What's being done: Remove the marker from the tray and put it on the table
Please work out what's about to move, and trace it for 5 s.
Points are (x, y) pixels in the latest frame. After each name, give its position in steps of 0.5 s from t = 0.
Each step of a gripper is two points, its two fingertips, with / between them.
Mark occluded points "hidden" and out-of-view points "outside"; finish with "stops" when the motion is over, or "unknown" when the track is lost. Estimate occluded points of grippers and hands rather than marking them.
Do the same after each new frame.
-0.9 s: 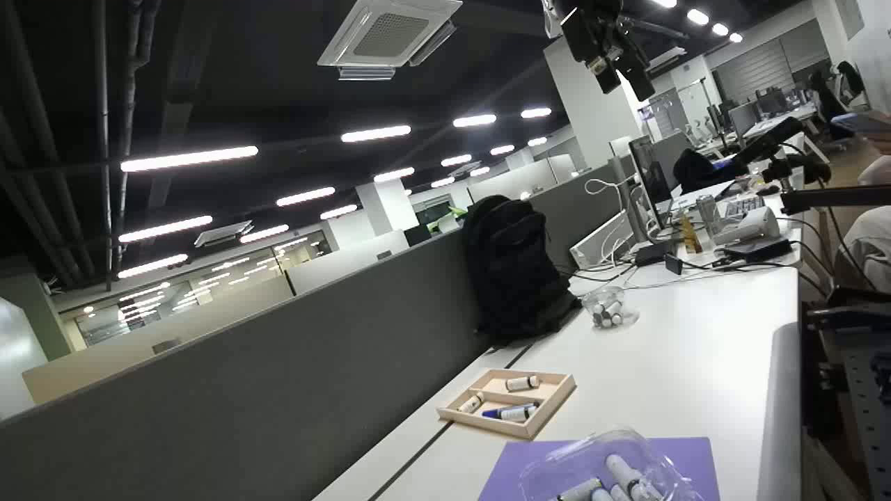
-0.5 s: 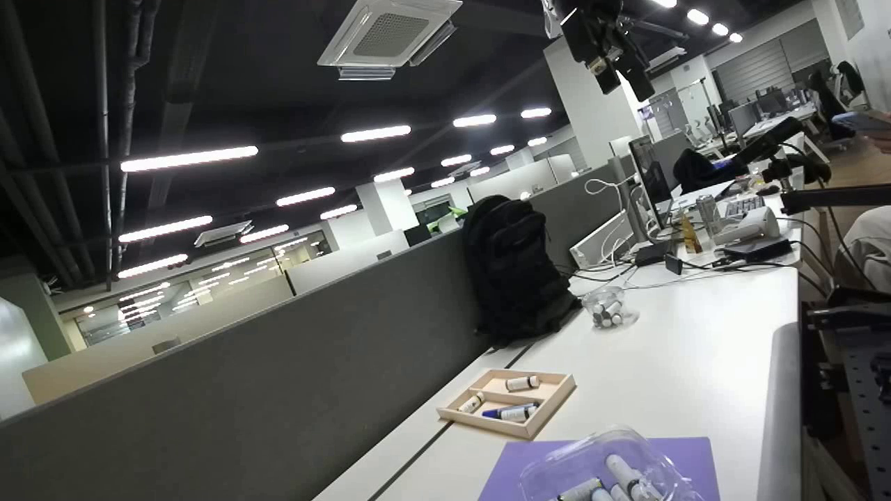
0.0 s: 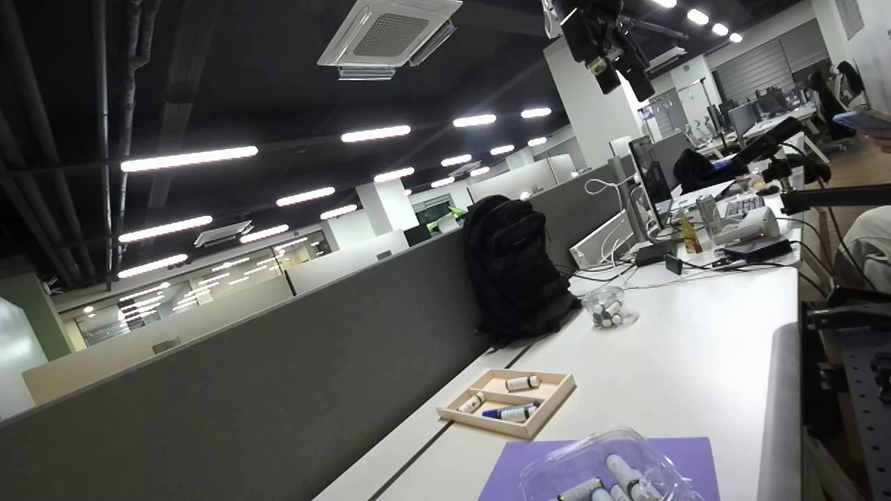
gripper: (643, 99)/(612, 91) (623, 108)/(594, 104) (550, 160)/(533, 172) (518, 221)/(508, 231) (509, 220)/(499, 231) (490, 255)/(479, 267) (492, 297)/(486, 312) (499, 331)/(498, 348) (505, 356)/(505, 374) (504, 361)/(506, 380) (503, 385)/(507, 406)

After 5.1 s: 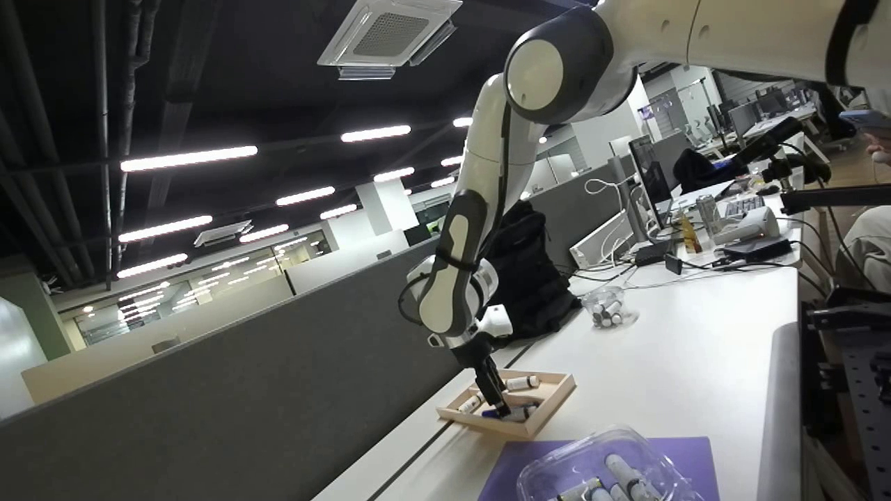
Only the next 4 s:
blue-capped marker: (510, 411) (508, 412) (510, 408) (505, 404) (501, 400) (494, 397) (501, 424) (515, 457) (520, 464)
gripper: (502, 390)/(506, 412) (495, 397)/(503, 418) (499, 407)/(506, 420) (505, 413)/(508, 418) (499, 411)/(502, 416) (482, 408)/(486, 412) (489, 436)/(495, 439) (501, 473)/(509, 475) (505, 455)/(526, 452)

